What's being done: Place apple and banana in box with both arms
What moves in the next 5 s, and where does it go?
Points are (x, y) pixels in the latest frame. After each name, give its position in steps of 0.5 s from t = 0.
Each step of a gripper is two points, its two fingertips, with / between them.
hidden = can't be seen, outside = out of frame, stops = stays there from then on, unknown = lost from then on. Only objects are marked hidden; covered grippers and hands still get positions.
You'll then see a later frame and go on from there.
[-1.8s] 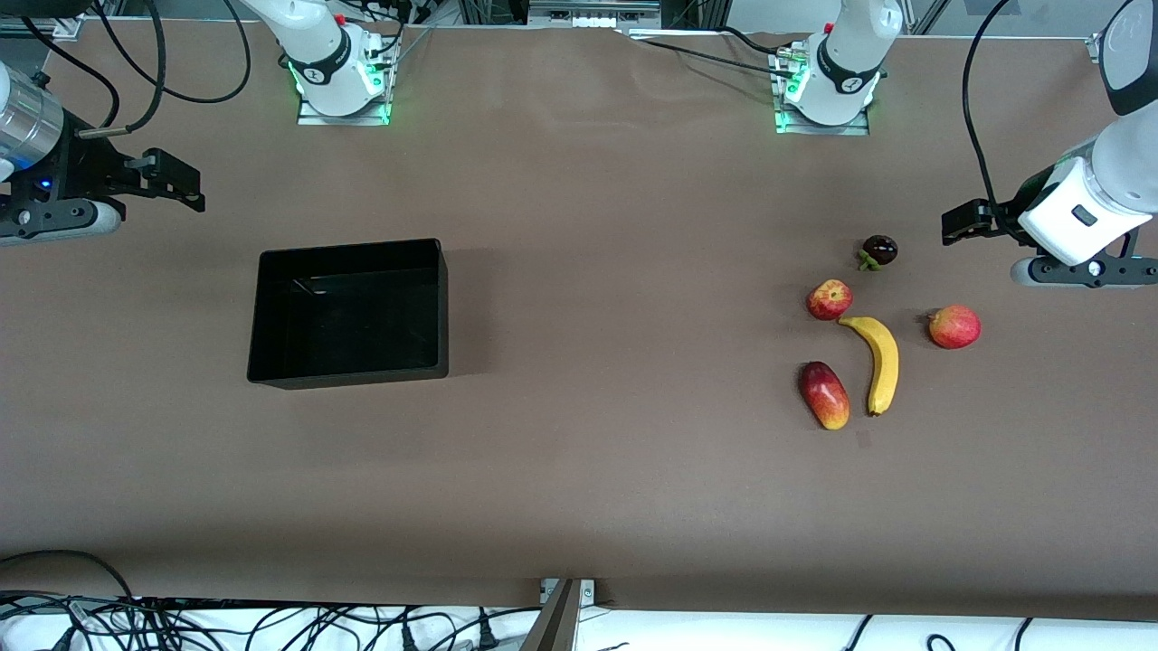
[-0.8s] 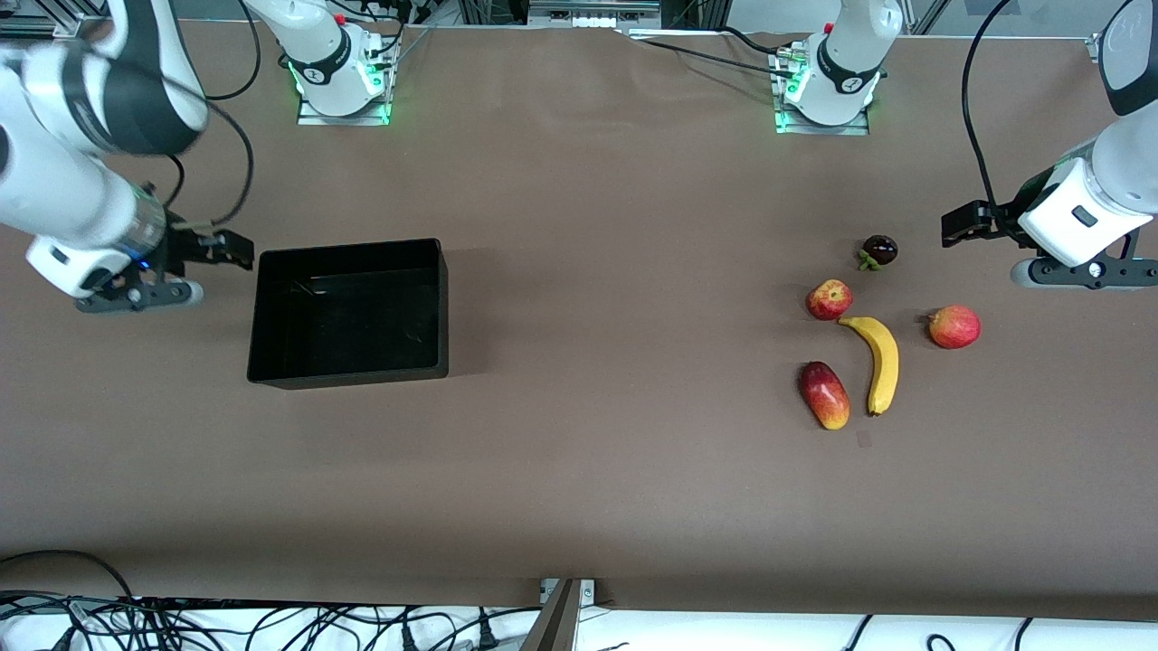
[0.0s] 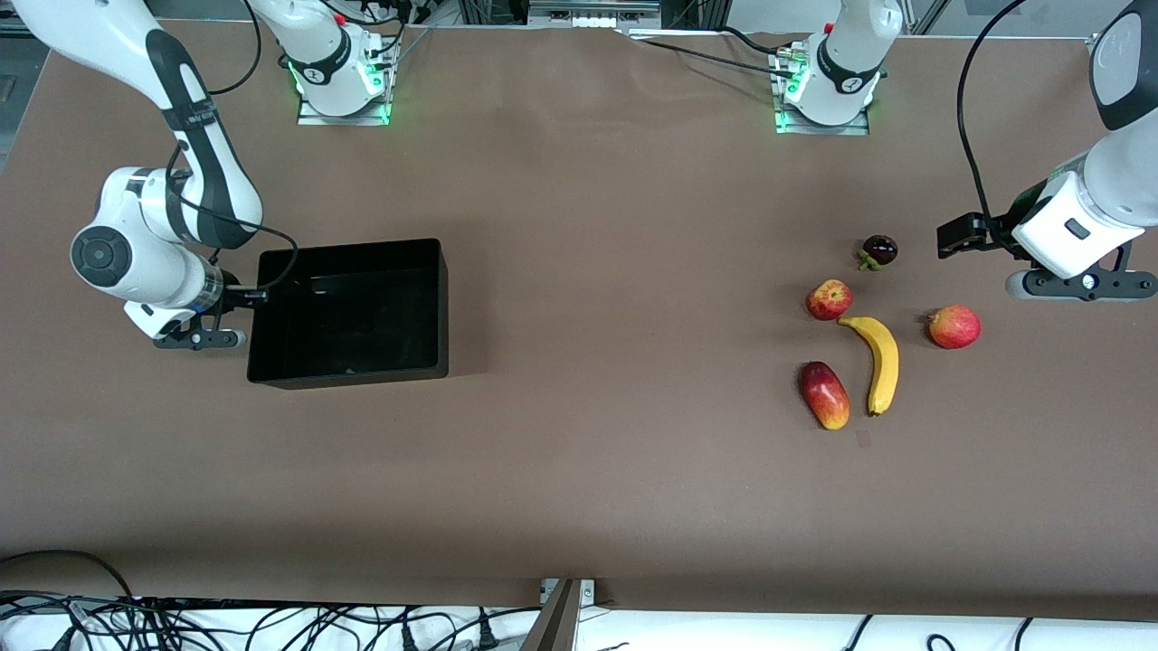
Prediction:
black box: (349, 313) (342, 321) (393, 326) (519, 314) (653, 309) (702, 319) (703, 316) (703, 313) (692, 320) stops
robot's left gripper: (942, 252)/(1011, 254) (939, 256)/(1007, 258) (938, 256)/(1007, 258) (938, 257)/(1007, 258) (936, 259)/(1004, 260) (906, 279)/(968, 284) (879, 289)/(936, 295) (867, 290)/(922, 295) (849, 294)/(900, 300) (822, 298)/(869, 303) (814, 301)/(852, 305)
robot's right gripper: (231, 306)/(275, 305) (253, 309)/(262, 309) (275, 320)/(277, 320) (421, 302)/(424, 301) (574, 285)/(576, 285) (617, 297)/(619, 298) (616, 299)/(619, 299) (608, 304)/(610, 304) (594, 308)/(596, 308) (585, 310)/(602, 310) (513, 321)/(569, 324)

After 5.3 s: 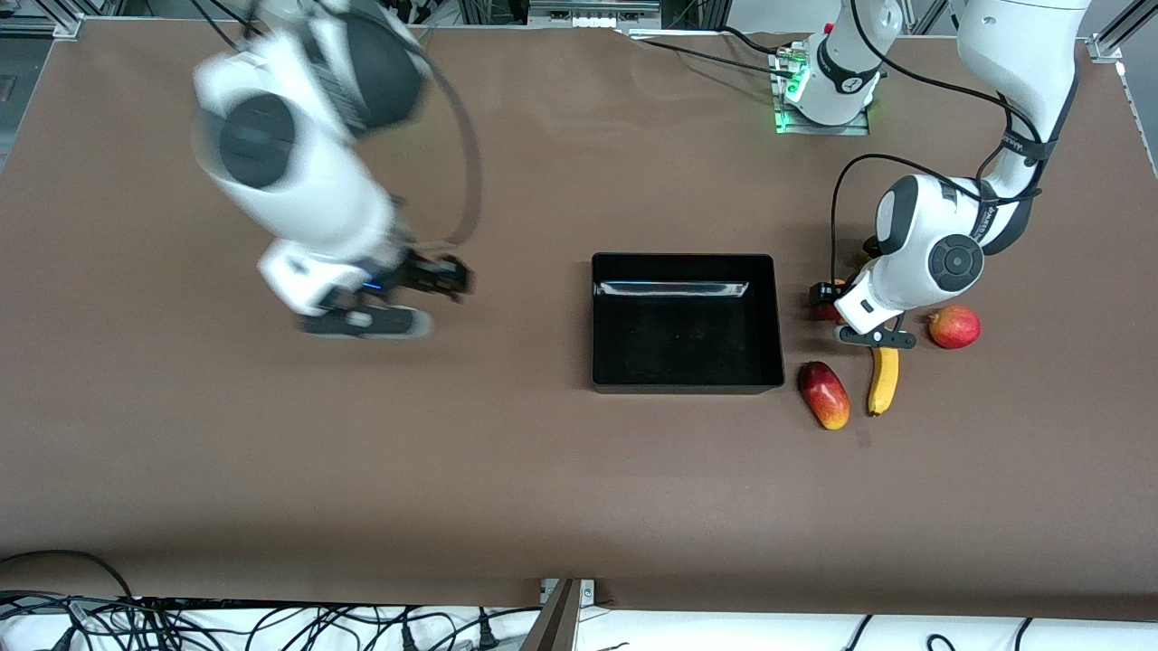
red apple: (831, 300) (831, 290) (787, 292) (737, 301) (732, 302) stops
yellow banana: (879, 360) (879, 360) (879, 360) (879, 360) (879, 360) (879, 360) (879, 360) (879, 360) (882, 352) (886, 320) (754, 314)
robot's left gripper: (816, 301)/(850, 305) (834, 290)/(874, 294) (737, 299)/(774, 295) (714, 307)/(749, 303) (705, 310)/(750, 304) (803, 311)/(855, 300) (912, 353)/(965, 357) (862, 361)/(905, 369) (874, 355)/(891, 358) (894, 323)/(913, 327) (742, 316)/(761, 320)
robot's right gripper: (388, 295)/(454, 296) (248, 215)/(316, 215) (170, 203)/(237, 199) (146, 204)/(216, 201) (127, 204)/(200, 203) stops

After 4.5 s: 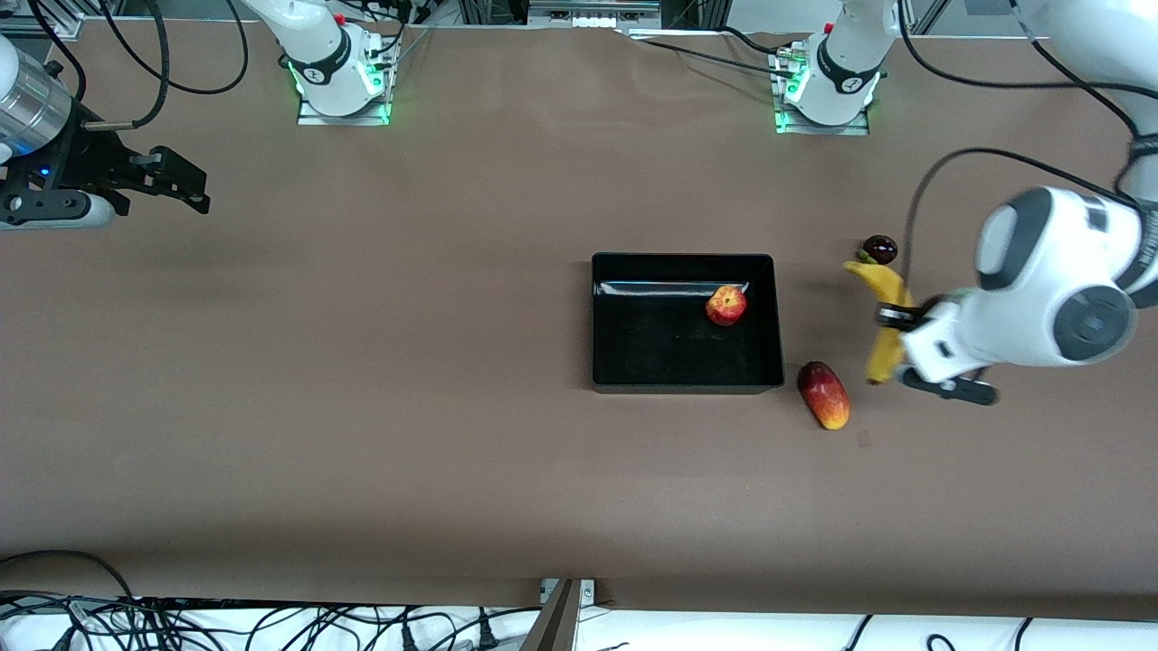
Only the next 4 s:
yellow banana: (887, 316) (745, 315) (672, 317) (656, 313) (654, 320) stops
robot's left gripper: (882, 321)/(902, 325) (730, 317)/(749, 320) (673, 320)/(691, 321) (649, 316)/(666, 318) (648, 329)/(677, 332) (775, 344)/(830, 339) (872, 315)/(937, 324) (944, 266)/(1016, 271) (949, 244)/(1021, 247)

